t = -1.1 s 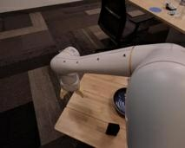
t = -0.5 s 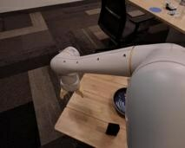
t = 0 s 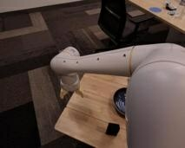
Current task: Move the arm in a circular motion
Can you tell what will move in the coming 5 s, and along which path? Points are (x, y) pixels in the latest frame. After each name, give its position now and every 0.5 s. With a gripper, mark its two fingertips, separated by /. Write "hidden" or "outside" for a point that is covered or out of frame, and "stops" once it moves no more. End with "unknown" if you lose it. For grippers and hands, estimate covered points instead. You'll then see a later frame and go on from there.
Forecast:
robot gripper: (62, 98)/(83, 97) (62, 98)/(83, 97) (62, 98)/(83, 97) (64, 97)/(85, 96) (68, 94)/(89, 94) (72, 92)/(93, 92) (79, 85)/(99, 85) (88, 76)/(107, 75) (105, 72)/(124, 71) (132, 75)/(152, 77) (140, 96)/(165, 101)

